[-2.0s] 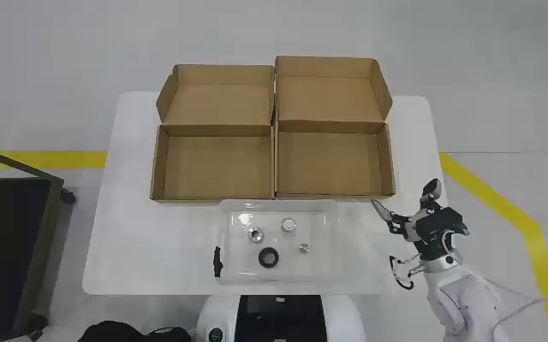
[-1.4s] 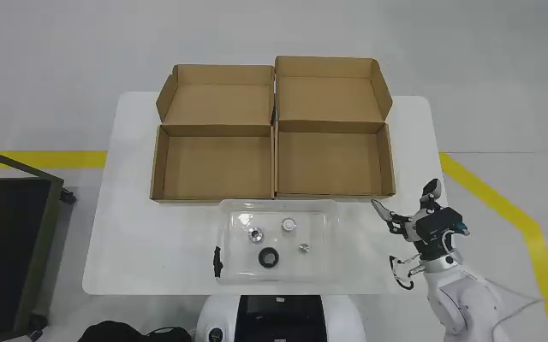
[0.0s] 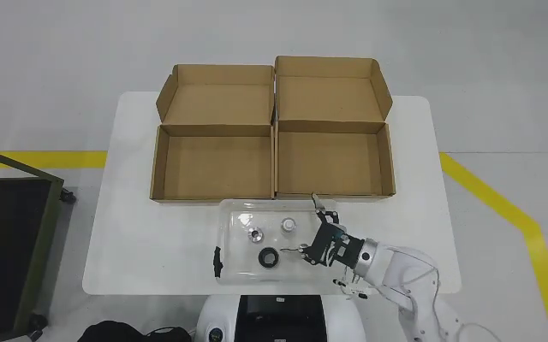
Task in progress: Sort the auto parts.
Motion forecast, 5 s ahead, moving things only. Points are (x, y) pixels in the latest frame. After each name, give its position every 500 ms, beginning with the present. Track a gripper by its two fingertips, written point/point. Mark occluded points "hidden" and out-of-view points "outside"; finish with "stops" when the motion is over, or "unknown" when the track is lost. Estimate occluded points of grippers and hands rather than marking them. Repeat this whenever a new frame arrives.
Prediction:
small clear bottle with white cap: (289, 226) (289, 226) (289, 226) (288, 226) (292, 221) (303, 209) (314, 197) (331, 195) (313, 192) (307, 176) (304, 157)
robot's right gripper: (281, 253)/(308, 196) (277, 257)/(300, 203) (279, 248)/(297, 207) (281, 232)/(287, 218) (277, 230)/(284, 215) (282, 213)/(289, 197) (309, 201)/(315, 183) (335, 201)/(341, 179) (312, 200)/(319, 181) (300, 178)/(309, 165) (296, 159)/(306, 148)

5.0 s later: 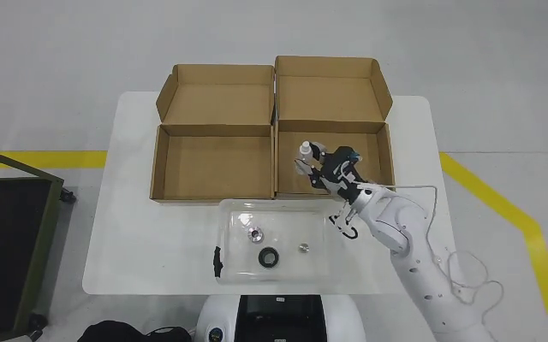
slim metal part with yellowish end: (304, 249) (304, 249) (304, 249) (304, 249) (304, 249) (304, 249) hidden hidden (304, 249) (300, 246) (287, 233)
robot's right gripper: (296, 159)/(306, 148) (289, 156)/(298, 146) (290, 159)/(298, 150) (286, 176)/(319, 141) (283, 199)/(316, 148) (283, 250)/(303, 192) (291, 273)/(304, 215) (298, 264)/(308, 218) (299, 259)/(301, 237) (298, 248)/(298, 244) (285, 238)/(285, 232)

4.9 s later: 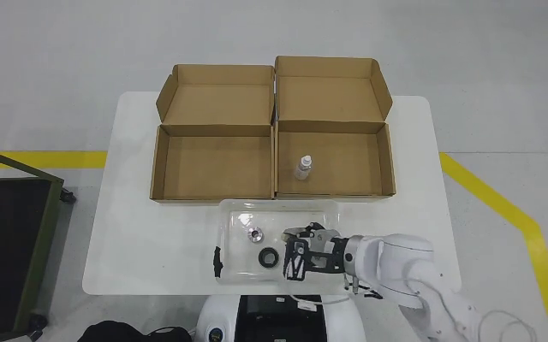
slim metal part with yellowish end: (289, 238) (276, 215) (280, 206) (285, 198) (295, 180) (318, 191) (324, 186) (324, 178) (325, 169) stops
robot's right gripper: (287, 240)/(288, 235) (272, 218)/(274, 211) (273, 202)/(276, 195) (276, 200)/(279, 192) (289, 182)/(293, 176) (313, 196)/(315, 191) (325, 173)/(328, 169) (326, 171)/(328, 168) (324, 170)/(326, 166) (315, 179)/(331, 148) (305, 205)/(330, 154)

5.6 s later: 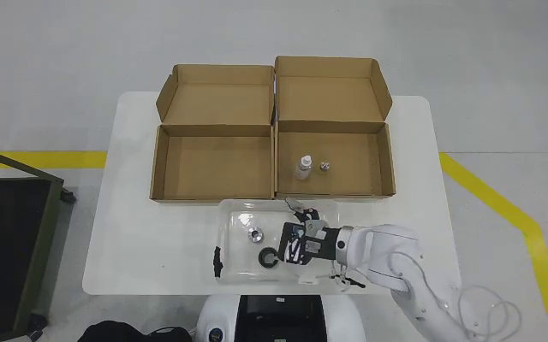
black cylindrical sleeve: (269, 257) (269, 257) (269, 257) (267, 255) (265, 252) (264, 248) (271, 240) (269, 232) (273, 208) (282, 183) (285, 181)
robot's right gripper: (274, 260)/(287, 200) (271, 273)/(277, 213) (267, 278)/(270, 220) (266, 280)/(268, 224) (261, 264)/(262, 242) (263, 257)/(264, 235) (268, 250)/(271, 227) (263, 246)/(266, 220) (263, 221)/(269, 190) (274, 197)/(287, 161) (278, 197)/(291, 158)

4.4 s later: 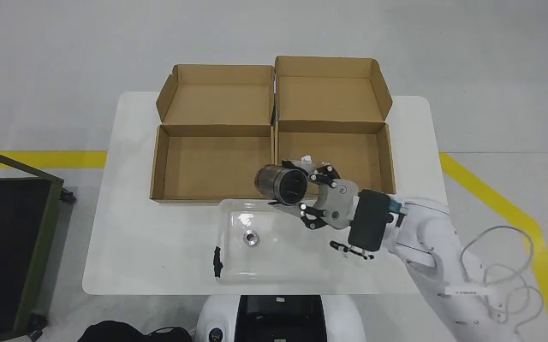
black cylindrical sleeve: (281, 184) (289, 180) (271, 186) (260, 176) (250, 173) (246, 172) (248, 172) (249, 174) hidden (251, 176) (251, 176)
robot's right gripper: (272, 200)/(283, 165) (278, 197)/(291, 158) (261, 202)/(272, 168) (249, 188)/(258, 162) (244, 186)/(252, 164) (241, 182)/(248, 163) (244, 181)/(250, 163) (242, 184)/(251, 161) (234, 188)/(252, 138) (230, 239)/(240, 175) (239, 272)/(242, 211)

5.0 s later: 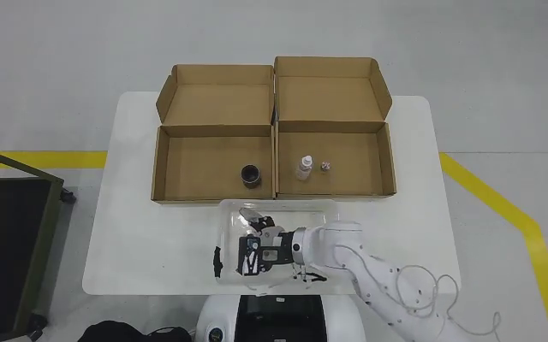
silver metal bushing: hidden hidden hidden (248, 236) (245, 229) (250, 222) (266, 215) (263, 208) (246, 199) (229, 185) hidden
robot's right gripper: (239, 272)/(242, 211) (247, 268)/(252, 212) (244, 249)/(247, 225) (240, 244)/(242, 226) (231, 241)/(234, 219) (243, 230)/(249, 203) (263, 224)/(272, 195) (256, 222)/(264, 195) (236, 208)/(242, 185) (218, 192)/(223, 173) (212, 186)/(217, 170)

